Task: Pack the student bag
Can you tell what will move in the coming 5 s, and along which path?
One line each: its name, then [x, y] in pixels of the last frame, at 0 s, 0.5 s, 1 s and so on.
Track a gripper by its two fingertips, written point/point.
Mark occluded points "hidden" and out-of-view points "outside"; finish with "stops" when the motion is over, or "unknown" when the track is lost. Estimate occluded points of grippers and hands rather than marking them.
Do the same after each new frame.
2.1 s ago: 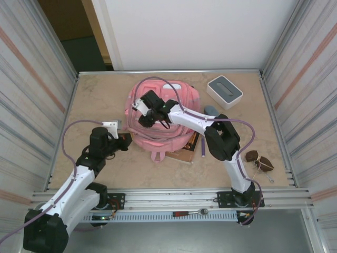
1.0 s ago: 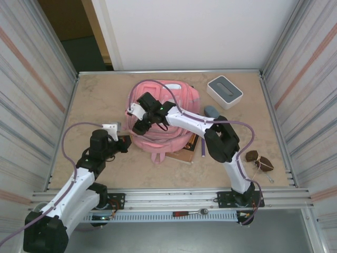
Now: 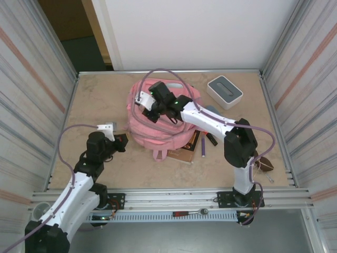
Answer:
robot's left gripper: [126, 134]/[127, 134] [123, 130]/[123, 130] [129, 129]/[129, 129] [133, 131]/[133, 131] [134, 133]/[134, 133] [134, 134]/[135, 134] [133, 135]/[133, 135] [124, 131]/[125, 131] [123, 125]/[124, 125] [121, 114]/[121, 114] [117, 109]/[121, 109]
robot's right gripper: [144, 111]/[145, 110] [148, 109]/[148, 109] [137, 108]/[137, 108] [137, 108]/[140, 102] [151, 126]/[156, 118] [145, 125]/[150, 115] [151, 118]/[151, 118] [155, 114]/[155, 114] [155, 117]/[155, 117] [155, 118]/[155, 118] [151, 116]/[151, 116]

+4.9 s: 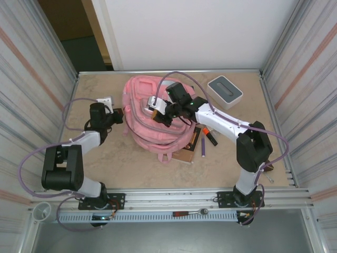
pink backpack: [159, 114] [156, 116] [146, 116] [146, 117] [131, 115] [128, 114] stops
brown and black book: [182, 142] [182, 142] [182, 142] [182, 142] [182, 142] [182, 142] [182, 142] [180, 142] [177, 141] [175, 136] [171, 125]
robot's left gripper: [121, 110]/[121, 110] [99, 109]/[112, 105] [94, 116]/[108, 111] [114, 132]/[127, 127] [114, 133]/[128, 128] [147, 137]/[160, 139] [160, 140]/[173, 143] [164, 142]/[176, 144] [164, 142]/[175, 144] [154, 135]/[167, 137] [148, 127]/[156, 127]
robot's right gripper: [153, 117]/[153, 117] [140, 107]/[140, 107] [128, 114]/[132, 106] [177, 103]/[189, 105] [154, 93]/[162, 94] [185, 118]/[198, 119] [190, 141]/[201, 144] [186, 143]/[196, 146] [189, 142]/[189, 142] [185, 136]/[185, 136] [181, 123]/[181, 123]

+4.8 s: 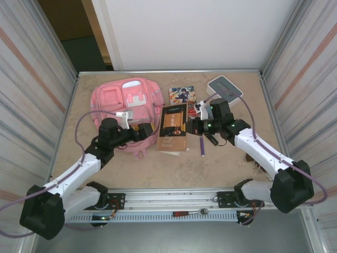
brown and black book: [173, 128] [168, 121] [164, 113] [163, 104] [172, 101] [186, 103] [185, 110] [184, 112] [181, 114] [172, 117] hidden
robot's left gripper: [143, 127]/[154, 127] [154, 127]/[157, 126] [153, 120]/[154, 120] [154, 109]/[154, 109] [153, 106]/[154, 106] [133, 107]/[146, 113] [135, 121]/[143, 132] [133, 122]/[139, 132] [135, 121]/[135, 122] [129, 100]/[130, 100] [130, 97]/[131, 97]
robot's right gripper: [183, 128]/[183, 128] [177, 121]/[178, 121] [174, 112]/[179, 114] [170, 104]/[173, 108] [172, 100]/[172, 100] [191, 103]/[192, 104] [190, 108]/[192, 109] [188, 111]/[189, 112] [186, 112]/[187, 113] [171, 117]/[172, 118] [151, 115]/[152, 116]

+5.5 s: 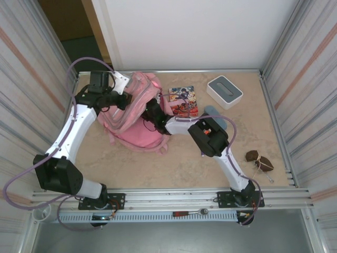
pink backpack: [133, 113] [132, 115] [130, 117] [128, 117] stops
colourful comic book: [183, 102] [183, 102] [183, 102] [183, 102] [183, 102] [184, 102] [185, 100] [186, 98] [187, 89] [180, 78] [168, 78]
robot's left gripper: [131, 97]/[132, 97] [131, 97]/[131, 97] [124, 107]/[127, 108] [148, 103]/[158, 107] [169, 100]/[180, 99] [171, 106]/[181, 105] [171, 106]/[181, 105] [170, 106]/[181, 104] [160, 86]/[171, 83] [152, 91]/[162, 86] [161, 87]/[164, 84]
robot's right gripper: [135, 102]/[138, 105] [145, 110]/[152, 115] [173, 106]/[183, 109] [192, 93]/[203, 97] [190, 98]/[199, 102] [191, 99]/[196, 102] [193, 99]/[194, 99] [194, 96]/[194, 96] [199, 84]/[199, 84] [195, 71]/[195, 71] [181, 74]/[181, 74]

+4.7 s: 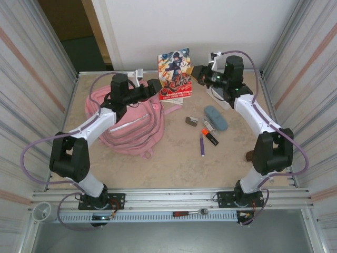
pink backpack: [126, 116] [126, 116] [126, 116] [126, 116] [126, 116] [126, 116] [126, 116] [127, 116] [131, 116] [134, 116] [135, 116]
colourful comic book: [175, 75] [168, 79] [166, 80] [163, 80] [169, 81] [177, 84] [180, 87] [180, 90] [181, 97] [176, 113] [158, 115]
robot's left gripper: [157, 90]/[164, 85] [161, 88]/[163, 86] [158, 88]/[159, 88] [157, 87]/[157, 87] [154, 89]/[155, 89] [127, 102]/[138, 105] [133, 120]/[141, 129] [135, 126]/[138, 131] [143, 119]/[143, 119] [132, 102]/[133, 102] [134, 101]/[134, 101]
robot's right gripper: [188, 71]/[188, 71] [182, 74]/[182, 75] [183, 78]/[186, 81] [169, 85]/[173, 88] [169, 83]/[169, 83] [185, 85]/[186, 86] [185, 88]/[186, 89] [184, 90]/[185, 91] [186, 97]/[187, 98] [179, 114]/[180, 115] [160, 116]/[161, 118]

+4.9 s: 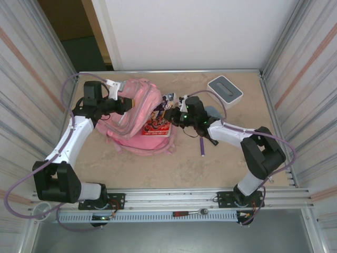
pink backpack: [135, 116] [135, 116] [136, 116] [136, 116] [136, 117] [136, 115] [139, 114] [141, 113] [141, 113] [146, 112] [146, 112]
colourful comic book: [160, 115] [152, 114] hidden hidden hidden hidden hidden hidden hidden hidden hidden
robot's left gripper: [134, 102]/[134, 102] [135, 101]/[135, 101] [135, 101]/[136, 101] [134, 100]/[134, 100] [135, 103]/[135, 103] [141, 113]/[142, 114] [151, 110]/[156, 111] [118, 99]/[134, 104] [113, 105]/[129, 113] [126, 117]/[137, 130] [139, 136]/[142, 148]
robot's right gripper: [162, 115]/[164, 116] [150, 115]/[151, 116] [138, 105]/[143, 109] [150, 111]/[157, 115] [168, 120]/[180, 122] [176, 124]/[177, 124] [177, 102]/[179, 103] [179, 101]/[187, 103] [163, 124]/[171, 124] [177, 108]/[184, 109] [178, 107]/[185, 108]

